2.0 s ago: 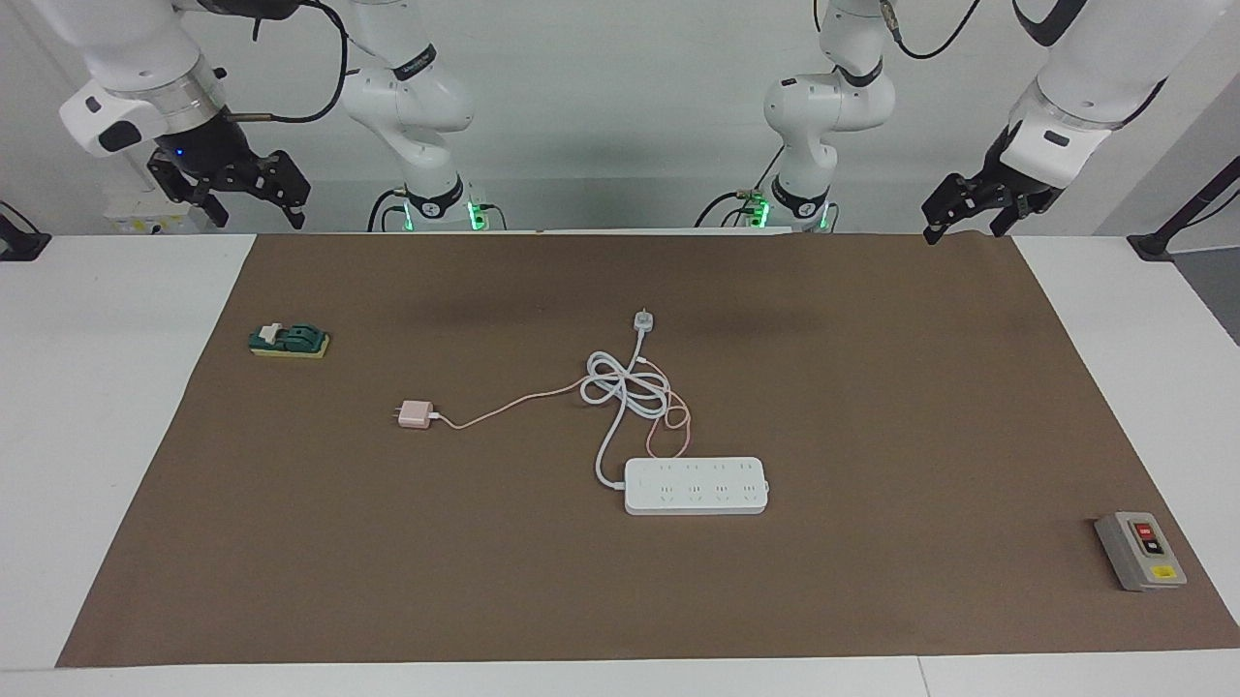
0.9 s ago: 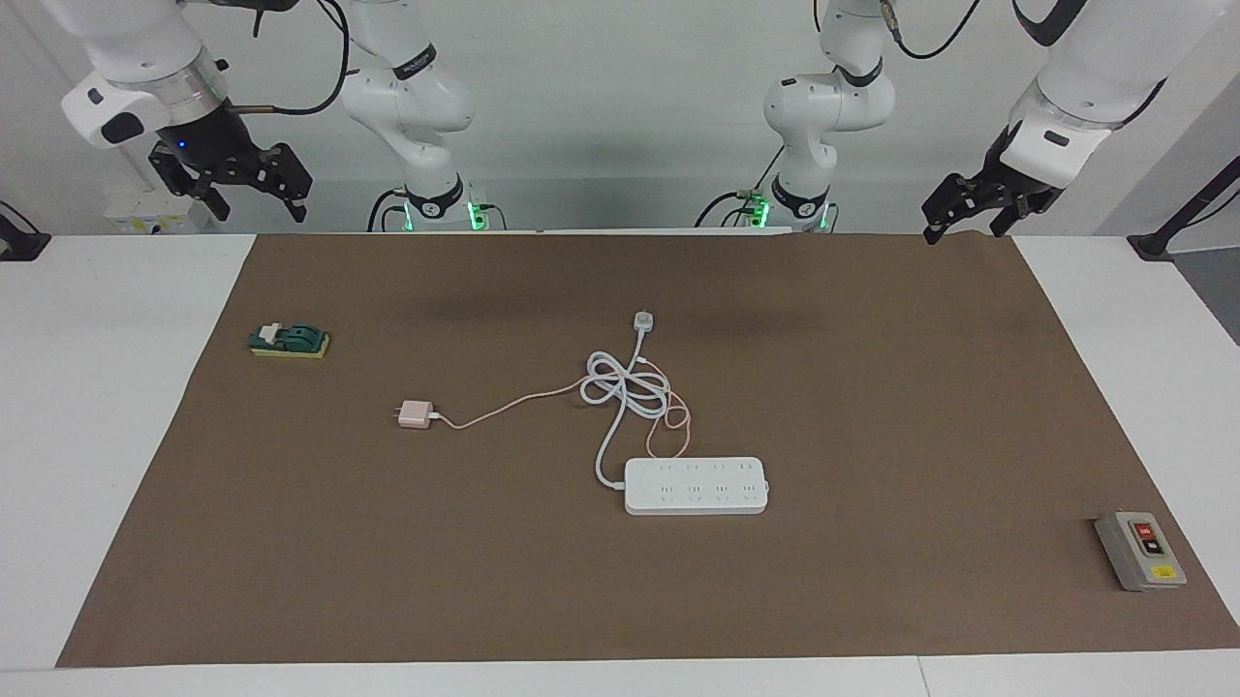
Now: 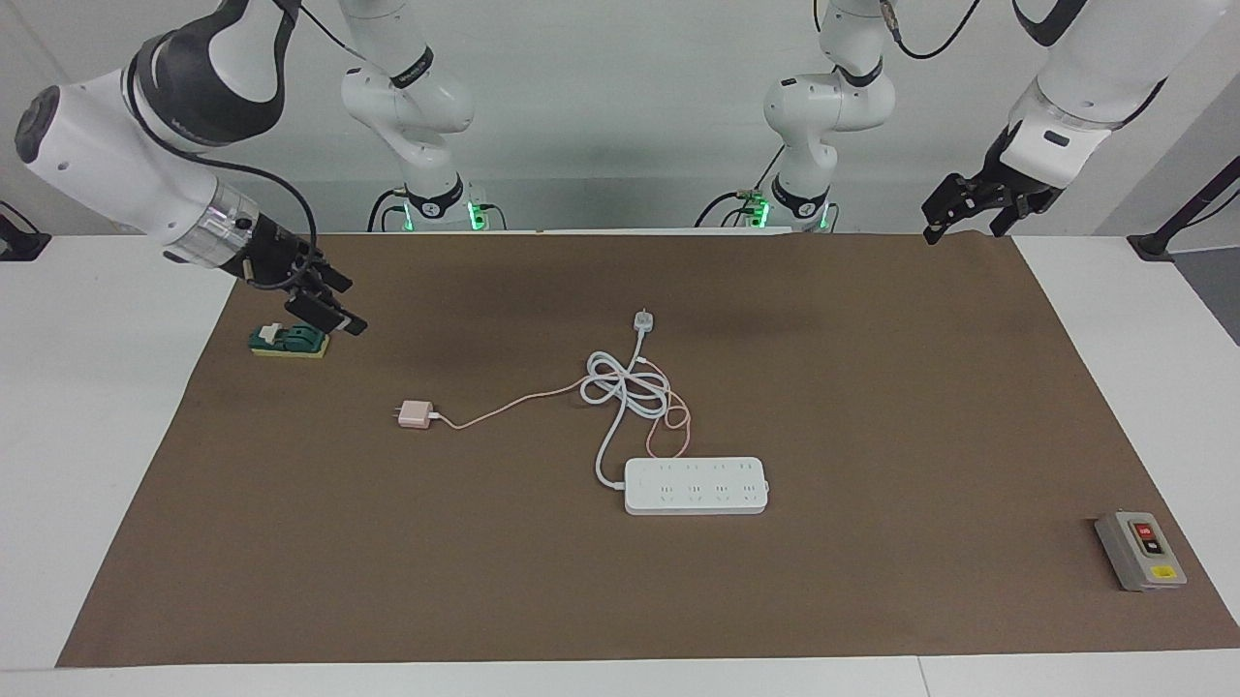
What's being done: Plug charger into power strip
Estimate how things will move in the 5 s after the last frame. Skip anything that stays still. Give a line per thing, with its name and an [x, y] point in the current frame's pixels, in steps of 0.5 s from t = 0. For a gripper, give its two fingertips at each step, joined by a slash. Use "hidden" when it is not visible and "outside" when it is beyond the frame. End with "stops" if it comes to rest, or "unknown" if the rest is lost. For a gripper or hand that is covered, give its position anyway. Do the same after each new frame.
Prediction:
pink charger: [415, 414] [415, 414] [415, 414] [415, 414] [415, 414] [415, 414] [415, 413] [416, 407] [439, 406] [495, 384] [581, 353]
robot's right gripper: [348, 289]/[362, 328] [391, 341]/[388, 385] [399, 371]/[394, 413] [408, 371]/[408, 412] [413, 373]/[412, 416] [411, 384]/[409, 427] [412, 392]/[411, 429] [415, 400]/[414, 422] [430, 403]/[428, 429] [496, 371]/[497, 399] [575, 342]/[579, 370]

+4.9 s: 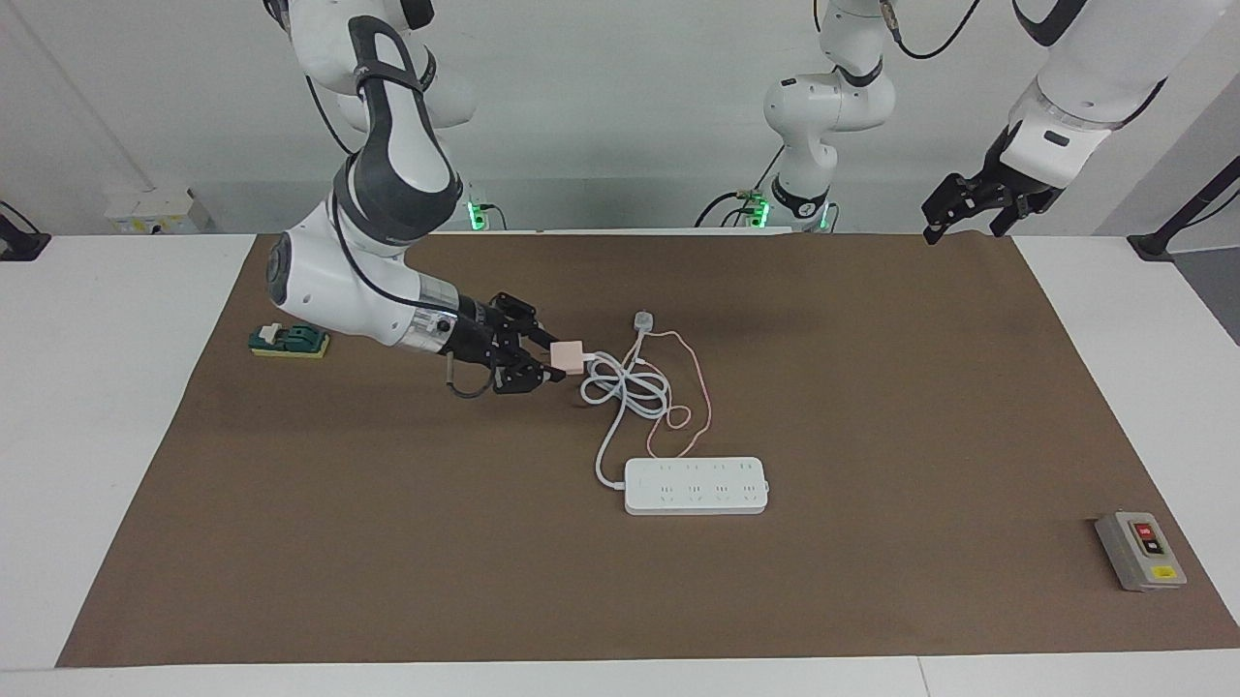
pink charger: [566, 356] [630, 343] [675, 327] [688, 328] stops
robot's left gripper: [933, 238]/[994, 230] [932, 241]/[993, 235] [916, 279]/[976, 276] [902, 308]/[961, 306] [881, 311]/[940, 310] [875, 306]/[933, 305] [840, 314]/[885, 318] [845, 348]/[870, 351] [820, 372]/[827, 368] [802, 382]/[799, 387] [727, 367]/[729, 391]
robot's right gripper: [559, 346]/[563, 374] [630, 332]/[634, 360] [665, 315]/[669, 344] [675, 317]/[680, 345] stops

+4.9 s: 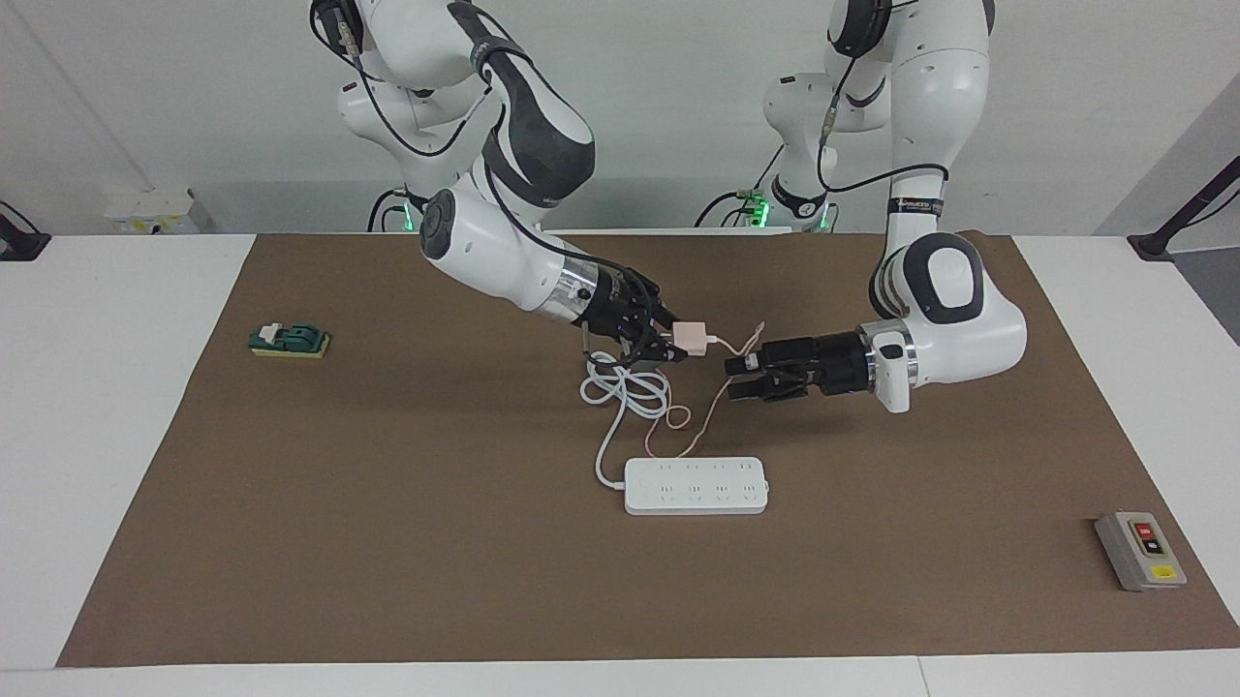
pink charger: [690, 337] [690, 337] [690, 337] [690, 337] [690, 337] [690, 339] [690, 339] [695, 340] [731, 343] [781, 362] [811, 385]
robot's left gripper: [732, 370]/[734, 392] [715, 346]/[713, 374] [700, 330]/[695, 361] [689, 314]/[684, 346] [688, 314]/[684, 342] [681, 320]/[679, 336] [679, 323]/[678, 333] [682, 324]/[681, 334] [715, 327]/[717, 336] [764, 344]/[769, 349] [809, 381]/[819, 384]
robot's right gripper: [677, 327]/[681, 355] [677, 327]/[681, 355] [677, 327]/[681, 356] [677, 327]/[681, 356] [677, 327]/[681, 356] [677, 327]/[681, 356] [677, 327]/[681, 355] [671, 316]/[678, 364] [660, 319]/[665, 373] [569, 338]/[561, 394] [471, 341]/[487, 381]

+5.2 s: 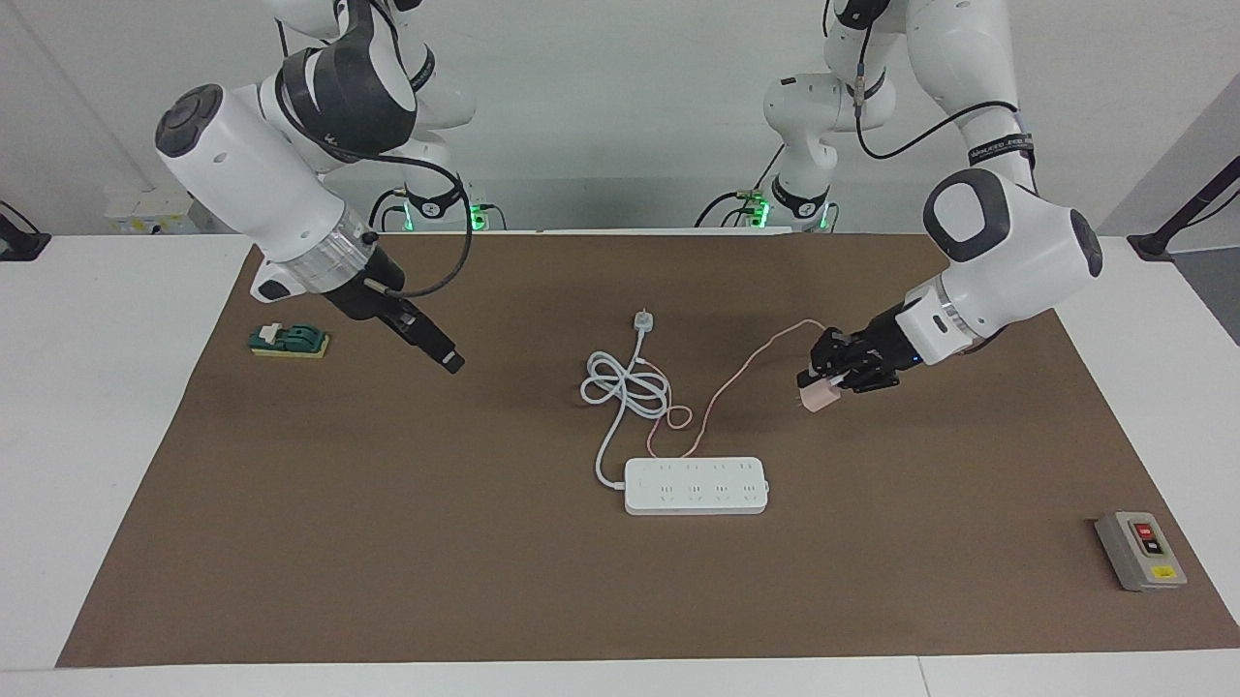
pink charger: [820, 393] [808, 400] [803, 412] [781, 411] [783, 420] [783, 437] [775, 446] [773, 451] [757, 456] stops
robot's left gripper: [804, 383]/[817, 389] [797, 391]/[812, 402] [801, 407]/[814, 422] [785, 408]/[794, 424] [795, 428]/[801, 445] [796, 434]/[800, 450] [785, 442]/[790, 458] [777, 454]/[782, 470] [761, 454]/[766, 470] stops
robot's right gripper: [425, 339]/[459, 366] [329, 319]/[394, 321] [270, 266]/[342, 260] [258, 243]/[329, 241] stops

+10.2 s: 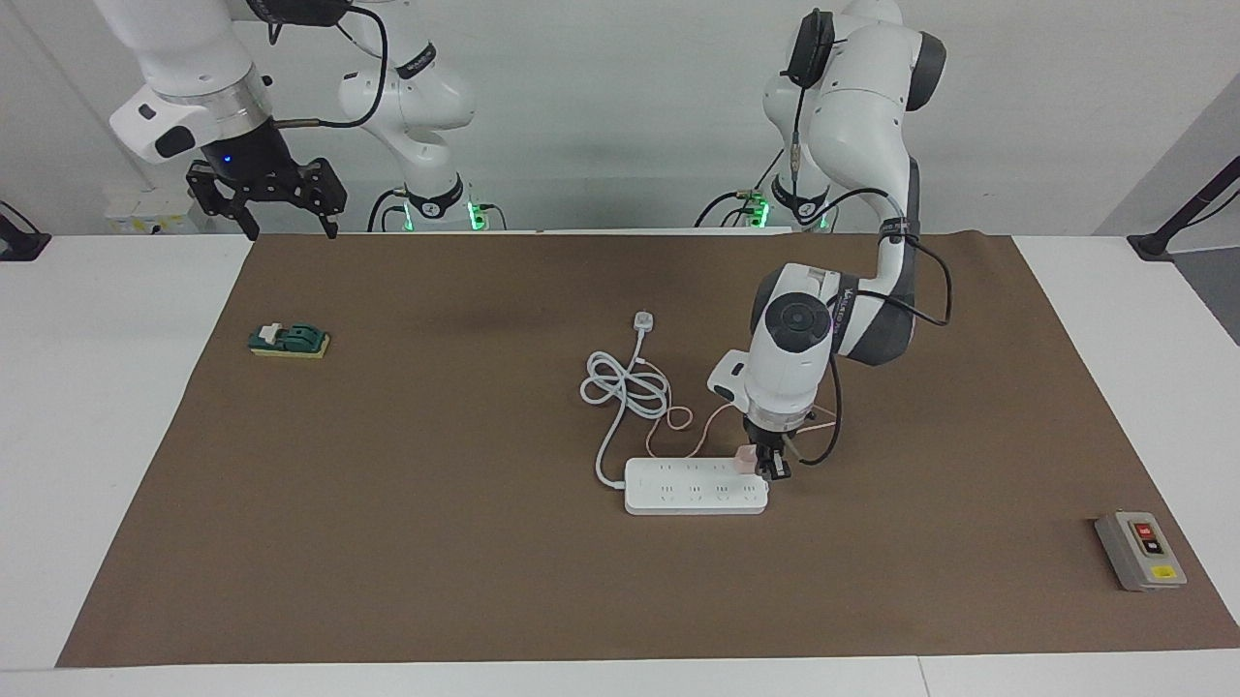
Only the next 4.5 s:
robot's left gripper: [757, 455]/[762, 471] [757, 456]/[762, 471] [757, 456]/[762, 472] [757, 457]/[762, 472] [757, 457]/[762, 473] [757, 457]/[762, 472] [757, 457]/[762, 472] [756, 458]/[761, 473] [756, 457]/[761, 473] [762, 458]/[782, 506]

